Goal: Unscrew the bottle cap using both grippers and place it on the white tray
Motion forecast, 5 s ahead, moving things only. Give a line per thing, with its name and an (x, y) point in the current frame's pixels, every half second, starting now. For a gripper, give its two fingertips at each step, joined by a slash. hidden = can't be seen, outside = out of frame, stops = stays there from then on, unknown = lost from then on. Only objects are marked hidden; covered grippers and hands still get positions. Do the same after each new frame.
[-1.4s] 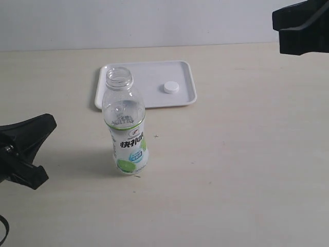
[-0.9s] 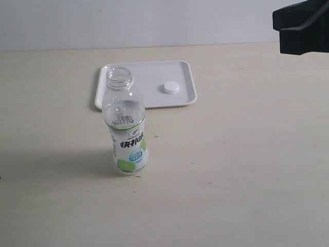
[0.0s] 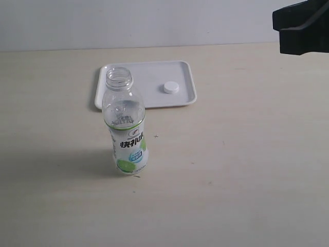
robot's right gripper: (272, 24)/(272, 24) (272, 24)/(272, 24) (272, 24)/(272, 24) (297, 16)/(297, 16) outside outside outside outside outside outside outside

